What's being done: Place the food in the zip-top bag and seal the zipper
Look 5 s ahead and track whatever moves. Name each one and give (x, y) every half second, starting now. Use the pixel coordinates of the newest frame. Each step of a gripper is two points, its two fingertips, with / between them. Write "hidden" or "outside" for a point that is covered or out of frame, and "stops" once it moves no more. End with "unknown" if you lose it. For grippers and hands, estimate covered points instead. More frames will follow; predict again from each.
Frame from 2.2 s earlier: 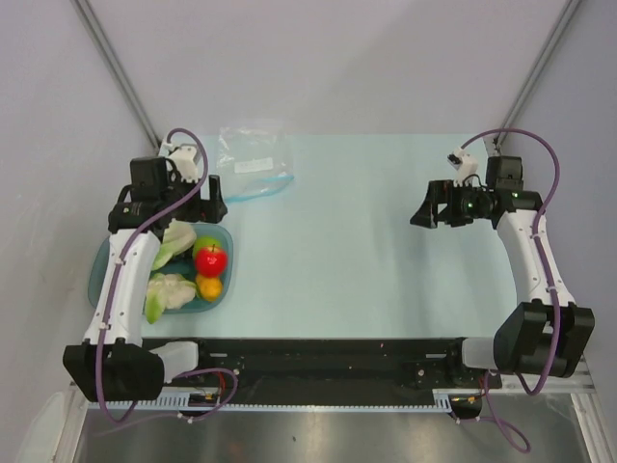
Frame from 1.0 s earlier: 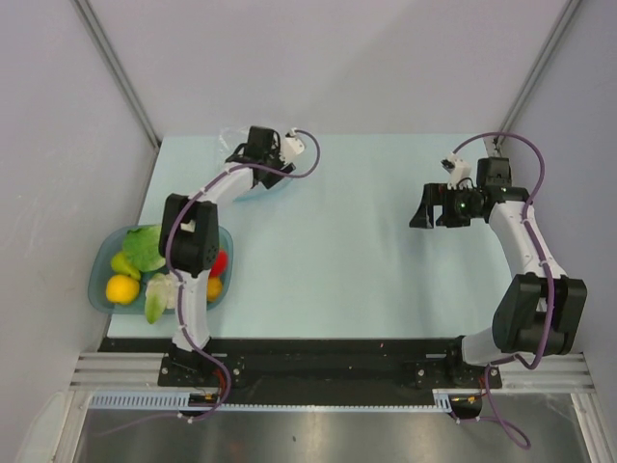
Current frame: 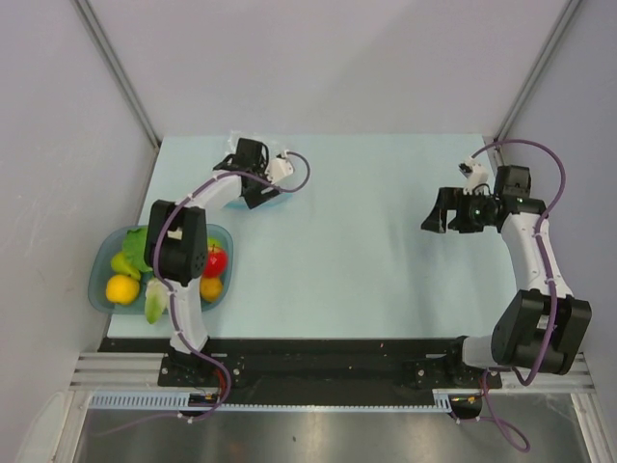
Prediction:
clear zip-top bag with blue zipper: (258, 171) (258, 168) (291, 176) (350, 205) (346, 216) (339, 219) (330, 210) (346, 224) (369, 217) (351, 223) (335, 224)
robot's left gripper: (242, 176)/(255, 200) (248, 178)/(254, 190) (289, 176)/(289, 176) (343, 208)/(343, 208) (331, 233)/(331, 233) (336, 220)/(336, 220) (339, 206)/(339, 206) (341, 213)/(341, 213) (333, 225)/(333, 225) (293, 237)/(314, 239) (182, 205)/(211, 212)
robot's right gripper: (423, 226)/(448, 225) (423, 230)/(448, 230) (425, 216)/(450, 215) (386, 200)/(408, 185) (343, 239)/(363, 218) (329, 235)/(351, 219) (351, 204)/(362, 199) (371, 202)/(371, 202) (397, 200)/(397, 200) (369, 219)/(369, 219) (345, 207)/(345, 207)

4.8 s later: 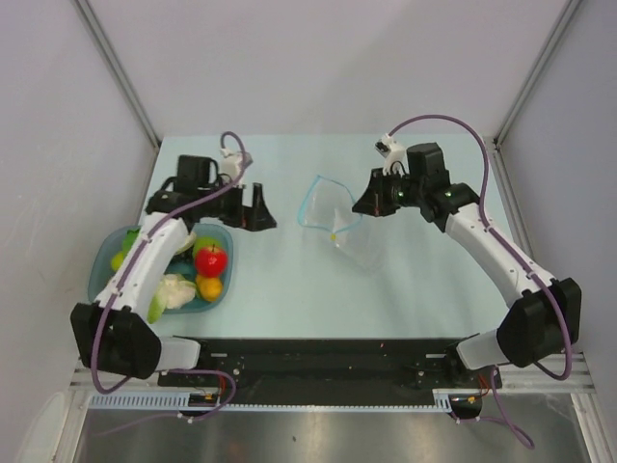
clear zip-top bag with blue zipper: (341, 224) (331, 224) (330, 224) (330, 224) (330, 224) (331, 225) (338, 227) (347, 229) (358, 229) (364, 229) (352, 199)
green and white lettuce: (159, 245) (159, 245) (160, 246) (162, 248) (168, 219) (227, 190) (290, 191) (315, 213) (323, 234) (322, 242) (324, 228)
robot's left gripper: (251, 217)/(275, 223) (134, 216)/(165, 228) (125, 226)/(149, 245) (146, 236)/(164, 257) (154, 239)/(156, 242) (218, 175)/(220, 180) (277, 194)/(276, 199) (305, 211)/(304, 215) (309, 229)/(311, 233) (312, 242)/(315, 244) (316, 245)/(317, 245)
robot's right gripper: (354, 209)/(354, 209) (342, 209)/(342, 209) (339, 204)/(339, 204) (337, 206)/(337, 206) (339, 206)/(339, 206) (336, 205)/(336, 205) (333, 203)/(333, 203) (326, 205)/(326, 205) (327, 204)/(327, 204) (332, 200)/(332, 200) (328, 211)/(328, 211)

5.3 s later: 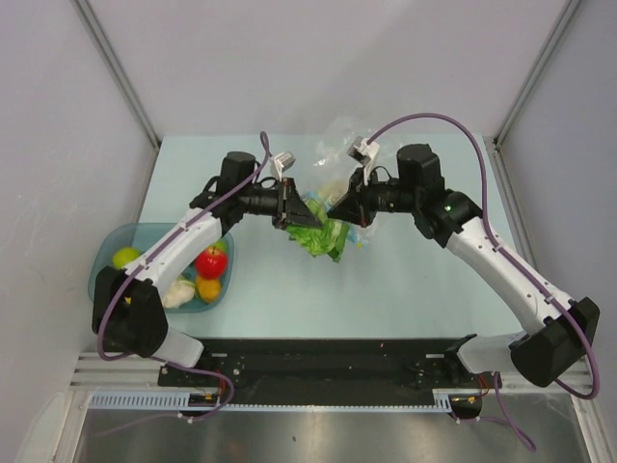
clear zip-top bag with blue zipper: (344, 180) (342, 167) (327, 161) (310, 152) (297, 181) (296, 217) (298, 242) (310, 237) (330, 226) stops
green and white lettuce: (325, 219) (323, 191) (318, 165) (312, 149) (304, 184) (305, 235) (309, 267) (324, 251) (342, 243) stops
robot's left gripper: (320, 226)/(322, 225) (321, 204)/(322, 202) (314, 172)/(315, 169) (308, 149)/(310, 147) (288, 190)/(313, 187) (293, 208)/(307, 213) (314, 201)/(319, 204) (290, 203)/(297, 208) (196, 219)/(225, 227) (194, 261)/(221, 269) (196, 252)/(219, 259)
robot's right gripper: (328, 214)/(328, 214) (343, 204)/(343, 204) (324, 200)/(324, 200) (293, 167)/(293, 167) (320, 162)/(320, 162) (326, 205)/(326, 205) (316, 202)/(316, 202) (325, 212)/(325, 212) (342, 207)/(342, 207) (344, 209)/(344, 209) (345, 212)/(345, 212)

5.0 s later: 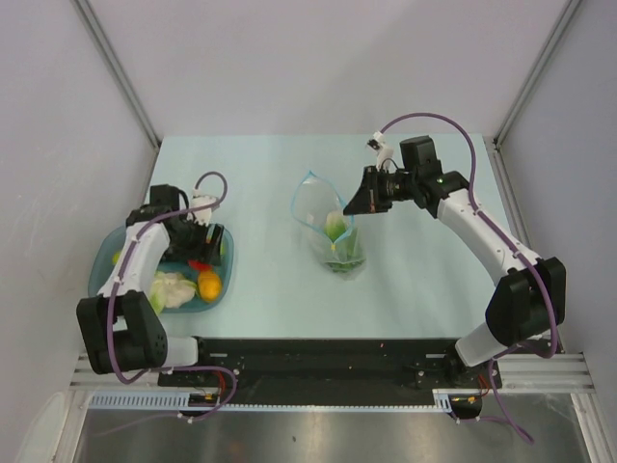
red apple: (202, 256) (294, 192) (324, 190) (325, 195) (323, 222) (322, 224) (319, 226) (320, 226) (320, 226) (321, 230) (325, 241)
white cauliflower with green leaves: (170, 293) (170, 293) (170, 293) (170, 293) (170, 293) (170, 293) (169, 289) (169, 269) (229, 208) (319, 197) (325, 225)
robot's left gripper: (197, 257)/(219, 263) (283, 180)/(301, 200) (320, 189)/(338, 205) (318, 187)/(339, 206) (236, 182)/(262, 192) (152, 277)/(184, 280) (150, 292)/(181, 294) (159, 272)/(164, 272) (222, 184)/(229, 188) (320, 186)/(325, 193) (311, 224)/(315, 231)
robot's right gripper: (345, 212)/(345, 212) (345, 212)/(345, 212) (348, 204)/(348, 204) (360, 193)/(360, 193) (359, 197)/(359, 197) (351, 206)/(351, 206) (348, 209)/(348, 209) (349, 208)/(349, 208) stops

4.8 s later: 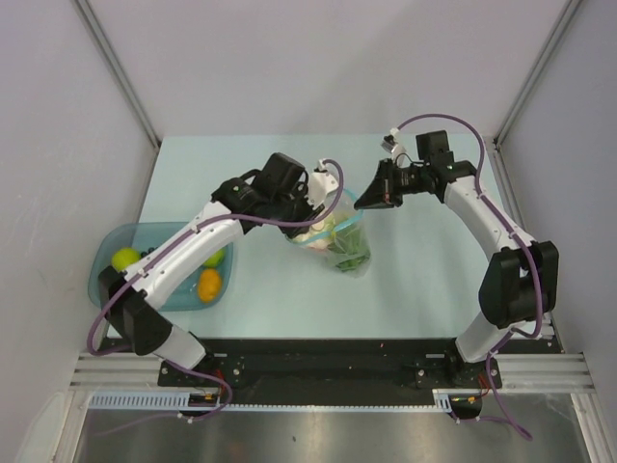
red apple: (322, 237) (325, 246) (323, 250) stops
white cauliflower with green leaves: (314, 226) (339, 231) (347, 241) stops
small orange fruit: (209, 286) (209, 286) (209, 286) (209, 286) (209, 286) (208, 285) (210, 268) (282, 194) (324, 211) (316, 220) (317, 221)
robot's left gripper: (302, 222)/(307, 229) (335, 223)/(339, 230) (337, 232)/(343, 244) (299, 175)/(319, 200) (189, 245)/(215, 247) (194, 278)/(216, 283) (193, 268)/(210, 273) (281, 181)/(294, 197) (311, 204)/(324, 222) (306, 204)/(313, 236) (315, 252)/(314, 260)

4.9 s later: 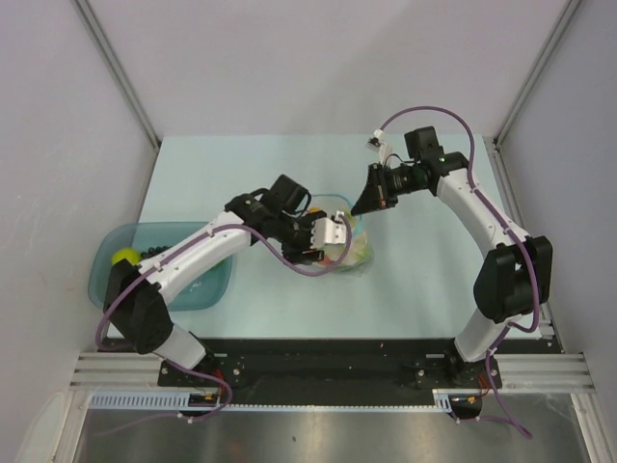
clear zip-top bag with blue zipper: (335, 234) (338, 235) (343, 233) (344, 235) (344, 238) (344, 240) stops
red apple: (322, 252) (326, 252) (333, 252) (335, 255) (336, 259) (336, 260) (336, 260) (337, 260) (340, 261) (340, 262) (335, 262)
small orange fruit: (317, 221) (319, 222) (322, 224) (322, 228) (321, 233) (320, 234) (320, 232) (320, 231) (321, 231) (320, 232) (314, 235)
robot's left gripper: (313, 241)/(312, 263) (329, 249)/(329, 249) (346, 240)/(346, 240) (355, 243)/(355, 243) (354, 246)/(354, 246) (350, 226)/(353, 248) (371, 224)/(370, 240) (374, 236)/(374, 238) (364, 230)/(364, 231) (349, 226)/(349, 227) (327, 223)/(327, 223)
robot's right gripper: (351, 213)/(351, 213) (328, 213)/(330, 211) (383, 220)/(398, 204) (373, 251)/(383, 231) (365, 242)/(369, 231) (367, 238)/(367, 238) (368, 239)/(368, 239) (369, 239)/(369, 239) (375, 238)/(375, 238) (381, 235)/(381, 235) (390, 235)/(390, 235)

